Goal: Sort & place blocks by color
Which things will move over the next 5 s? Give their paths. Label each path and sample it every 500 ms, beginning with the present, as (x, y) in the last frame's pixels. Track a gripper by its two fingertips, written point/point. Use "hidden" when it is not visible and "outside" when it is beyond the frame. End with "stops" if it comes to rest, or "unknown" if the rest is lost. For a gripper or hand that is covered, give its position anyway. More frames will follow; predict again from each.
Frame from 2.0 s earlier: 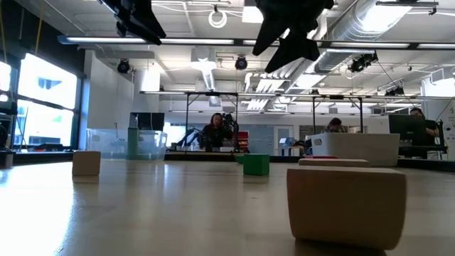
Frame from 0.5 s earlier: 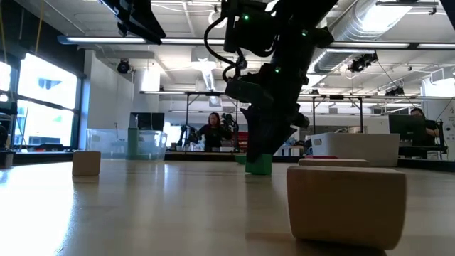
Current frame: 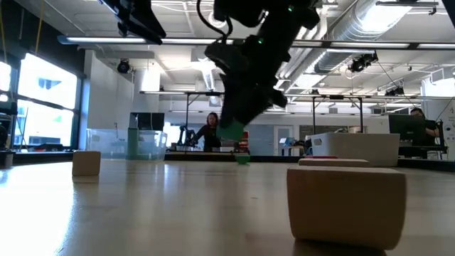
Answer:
green cube: (230, 130) (205, 59) hidden hidden hidden hidden hidden hidden hidden hidden hidden
robot's left gripper: (162, 42)/(165, 37) (168, 30)/(169, 16) outside outside outside outside outside outside outside outside (189, 28)/(190, 21)
robot's right gripper: (225, 129)/(232, 132) (194, 57)/(201, 61) outside outside outside outside outside outside outside outside outside/(220, 0)

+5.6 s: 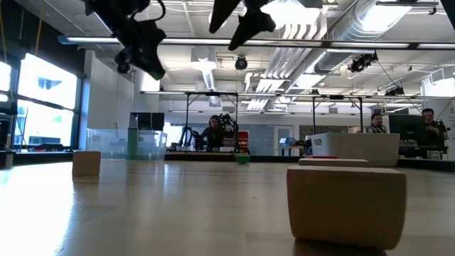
green cube: (156, 73) (150, 107) (146, 125) (145, 129) (143, 142) (141, 155) stops
long green block: (132, 144) (132, 144) (132, 144) (132, 144) (125, 149) (118, 155) stops
red block: (321, 166) (321, 166) (321, 166) (321, 166) (321, 166) (321, 166) hidden (305, 124) (320, 112) (332, 110) (342, 114)
robot's left gripper: (158, 73)/(161, 72) (151, 107)/(154, 107) (147, 126)/(151, 127) (144, 127)/(149, 128) (136, 126)/(144, 129) (134, 123)/(142, 125) (139, 100)/(147, 97) (140, 89)/(146, 84) (139, 87)/(144, 80) (139, 85)/(145, 77) (133, 83)/(140, 73)
robot's right gripper: (213, 34)/(230, 50) (242, 79)/(257, 91) (291, 112)/(299, 120) (325, 132)/(314, 132) (320, 162)/(311, 156) (317, 170)/(314, 167) (304, 162)/(305, 160) (301, 122)/(303, 120) (320, 109)/(321, 106) (327, 110)/(329, 108) (337, 116)/(339, 113)

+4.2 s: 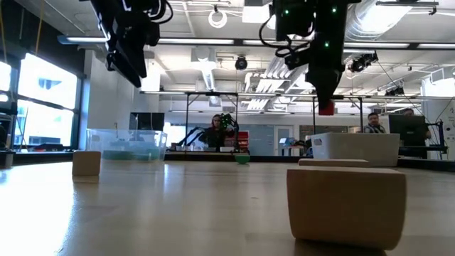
red block: (326, 107) (336, 112) (346, 116) (354, 119) hidden hidden hidden hidden hidden hidden hidden
rectangular wooden block: (86, 164) (86, 164) (86, 164) (86, 164) (86, 164) (86, 164) (86, 164) (86, 164) (86, 164) (94, 163) (98, 159)
robot's left gripper: (139, 86)/(144, 78) (135, 85)/(141, 76) (132, 82)/(139, 71) (121, 76)/(125, 62) (113, 72)/(110, 57) (124, 77)/(105, 70) (114, 108)/(86, 104) (106, 137)/(76, 134) (97, 162)/(71, 161) (90, 163)/(86, 163) (93, 160)/(93, 160)
robot's right gripper: (323, 109)/(324, 106) (331, 112)/(333, 109) (342, 117)/(345, 115) (350, 121)/(355, 118) (349, 121)/(356, 118) (337, 114)/(347, 113) (326, 79)/(338, 83) (319, 69)/(333, 75) (319, 68)/(332, 74) (318, 67)/(332, 74) (310, 55)/(323, 66)

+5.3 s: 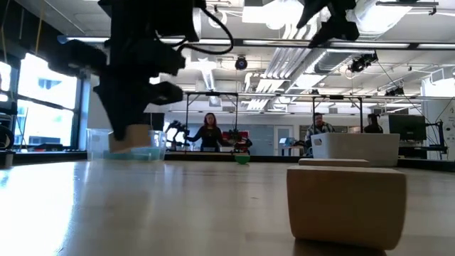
rectangular wooden block: (130, 139) (178, 110) (231, 60) (264, 10) (270, 4) (274, 0) (287, 6) (321, 15) (408, 17) hidden hidden
robot's left gripper: (124, 141)/(124, 141) (176, 113)/(175, 113) (230, 61)/(230, 60) (267, 5)/(267, 5) outside outside outside (265, 14)/(270, 4) (254, 28)/(257, 19) (246, 35)/(248, 27) (227, 37)/(224, 27)
robot's right gripper: (299, 32)/(310, 49) (300, 7)/(308, 30) outside outside outside outside outside (314, 1)/(314, 13) (376, 0)/(378, 15) outside outside

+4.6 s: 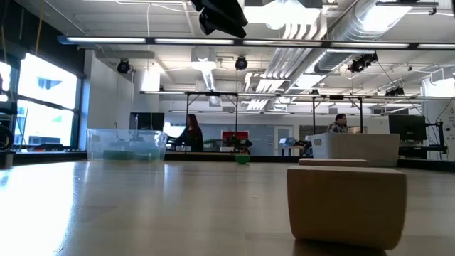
green triangular block: hidden hidden hidden hidden hidden hidden hidden hidden hidden (37, 129) (140, 86)
robot's left gripper: (244, 36)/(245, 27) (222, 38)/(217, 27) (183, 46)/(174, 32) (78, 46)/(39, 24) outside outside outside outside outside (48, 146)/(25, 148) (145, 94)/(139, 94)

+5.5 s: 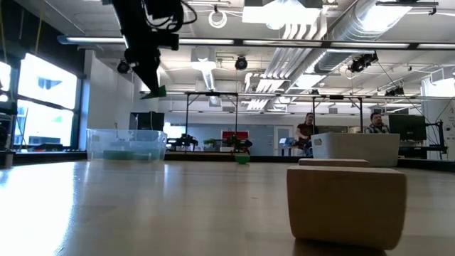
green triangular block: (155, 93) (145, 121) (133, 144) (130, 152) stops
wooden arch block: (346, 204) (346, 204) (346, 204) (346, 204) (346, 204) (346, 204) (346, 204) (346, 204) (348, 203) (352, 202) (361, 202)
robot's left gripper: (158, 93)/(158, 93) (145, 108)/(147, 108) (132, 130)/(136, 131) (124, 134)/(130, 135) (135, 105)/(142, 103) (125, 73)/(133, 66) (116, 58)/(123, 47) (113, 54)/(119, 41) stops
robot's right gripper: outside outside/(331, 16) (308, 8)/(322, 24) outside/(301, 8) outside outside outside (380, 39)/(287, 48) (379, 120)/(285, 117) (355, 188)/(275, 177) (362, 183)/(274, 176)

